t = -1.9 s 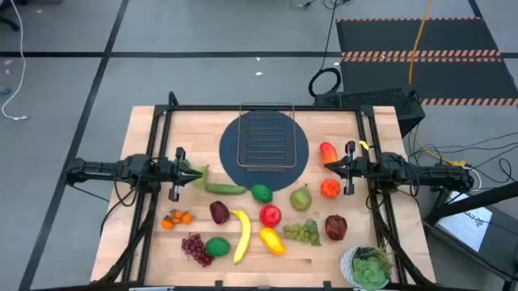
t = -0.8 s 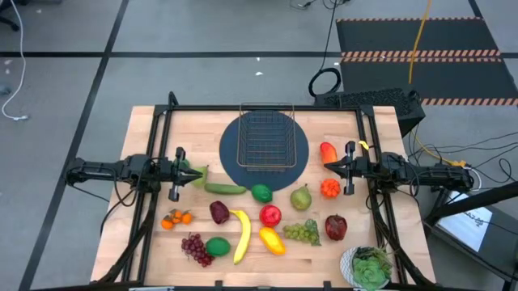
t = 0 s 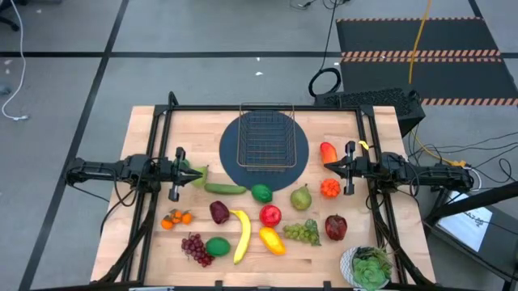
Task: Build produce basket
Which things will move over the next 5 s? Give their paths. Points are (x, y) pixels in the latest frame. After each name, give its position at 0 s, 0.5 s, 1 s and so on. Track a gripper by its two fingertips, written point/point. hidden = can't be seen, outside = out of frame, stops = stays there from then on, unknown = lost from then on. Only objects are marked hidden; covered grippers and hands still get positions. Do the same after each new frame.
robot's left gripper: (203, 176)/(202, 178) (203, 176)/(202, 178) (203, 176)/(202, 178) (203, 176)/(202, 178) (202, 175)/(202, 177) (202, 174)/(201, 176) (194, 159)/(194, 159) (202, 149)/(202, 150) (214, 139)/(214, 139) (220, 135)/(220, 135) (230, 140)/(231, 140)
robot's right gripper: (323, 167)/(323, 167) (323, 167)/(323, 167) (323, 167)/(323, 167) (323, 167)/(323, 167) (323, 167)/(323, 167) (323, 167)/(323, 167) (323, 167)/(323, 167) (324, 166)/(324, 166) (326, 163)/(326, 163) (338, 151)/(338, 151) (354, 128)/(354, 128)

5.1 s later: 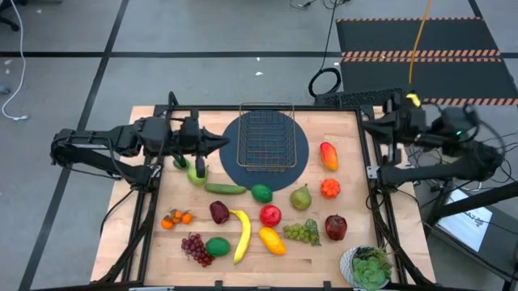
robot's left gripper: (231, 140)/(231, 140) (232, 138)/(232, 138) (231, 141)/(231, 143) (209, 149)/(210, 150) (201, 150)/(207, 154) (197, 154)/(207, 162) (201, 158)/(210, 166) (203, 160)/(210, 167) stops
robot's right gripper: (357, 122)/(357, 122) (343, 104)/(343, 104) (334, 106)/(334, 106) (319, 106)/(319, 106) (307, 102)/(307, 102) (298, 105)/(298, 105) stops

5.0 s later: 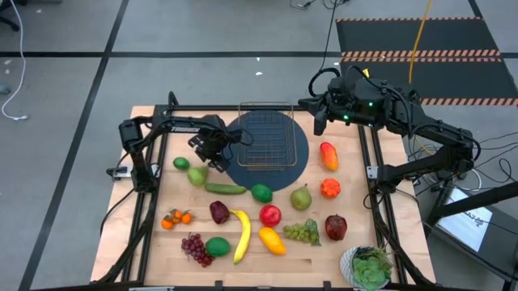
green pear: (197, 175) (197, 175) (197, 175) (197, 170) (194, 162) (210, 138) (217, 103) (213, 92) (212, 88) (210, 85) (210, 90)
robot's left gripper: (204, 162)/(209, 167) (205, 165)/(211, 170) (208, 168)/(210, 170) (210, 161)/(210, 161) (208, 148)/(208, 148) (214, 119)/(214, 119) (211, 82)/(211, 82) (205, 74)/(205, 74) (204, 73)/(204, 73) (203, 67)/(203, 67) (207, 76)/(207, 76)
robot's right gripper: (299, 102)/(299, 102) (308, 98)/(308, 98) (317, 95)/(317, 95) (316, 93)/(316, 93) (315, 87)/(315, 87) (299, 91)/(301, 89) (296, 92)/(298, 91) (294, 98)/(295, 95) (293, 101)/(294, 98) (292, 98)/(294, 96) (293, 95)/(295, 94)

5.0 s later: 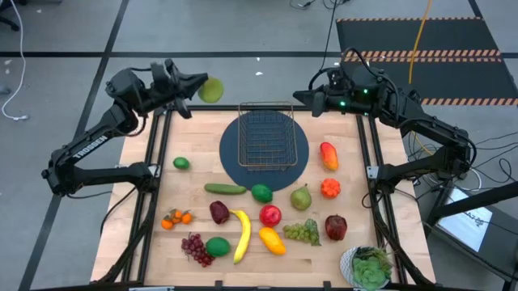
green pear: (210, 90) (211, 88) (232, 91) (248, 103) (253, 112) (255, 120) (257, 129) stops
robot's left gripper: (207, 76)/(207, 76) (210, 78)/(210, 78) (233, 78)/(233, 78) (254, 89)/(254, 89) (263, 106)/(263, 106) (264, 111)/(264, 111) (261, 102)/(265, 107) (228, 93)/(233, 98) (201, 113)/(206, 117) (205, 117)/(210, 121) (209, 114)/(214, 118)
robot's right gripper: (293, 95)/(295, 94) (292, 99)/(293, 99) (296, 99)/(297, 98) (314, 92)/(314, 90) (320, 93)/(320, 91) (320, 95)/(320, 93) (321, 94)/(322, 93) (326, 121)/(331, 121) (319, 149)/(331, 151) (327, 163)/(343, 162) (324, 165)/(339, 163)

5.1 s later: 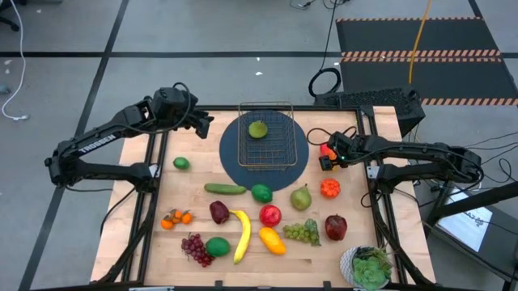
red-orange mango: (329, 156) (327, 156) (317, 156) (313, 144) (311, 128) (310, 115) (310, 112) stops
robot's left gripper: (209, 114)/(214, 118) (208, 114)/(214, 117) (210, 117)/(215, 119) (213, 123)/(218, 126) (217, 133)/(221, 137) (217, 134)/(222, 138) (216, 131)/(221, 135) (216, 131)/(221, 135) (217, 133)/(221, 137) (218, 138)/(223, 142) (219, 142)/(223, 147)
robot's right gripper: (323, 165)/(337, 162) (326, 168)/(335, 163) (312, 170)/(319, 169) (306, 148)/(307, 151) (304, 132)/(301, 130) (302, 137)/(300, 125) (301, 135)/(300, 123) (302, 125)/(300, 118) (303, 121)/(299, 122) stops

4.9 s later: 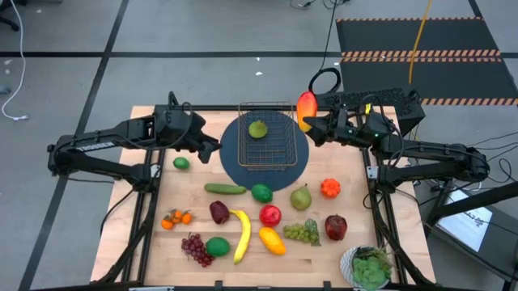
red-orange mango: (307, 112) (307, 112) (307, 110) (294, 116) (282, 122) (274, 132) (279, 142) (276, 149) (271, 154) (269, 157) (268, 160)
robot's left gripper: (219, 142)/(223, 146) (219, 142)/(223, 146) (219, 142)/(223, 146) (219, 142)/(223, 146) (218, 139)/(223, 143) (218, 139)/(223, 143) (219, 142)/(223, 146) (218, 145)/(222, 149) (210, 153)/(214, 158) (208, 160)/(212, 166) (210, 183)/(212, 190)
robot's right gripper: (303, 118)/(298, 124) (302, 122)/(298, 124) (300, 127)/(299, 122) (297, 134)/(298, 123) (286, 137)/(288, 133) (269, 148)/(276, 146) (277, 158)/(286, 156) (278, 158)/(289, 156) (274, 145)/(284, 142) (289, 136)/(295, 128) (297, 129)/(303, 118)

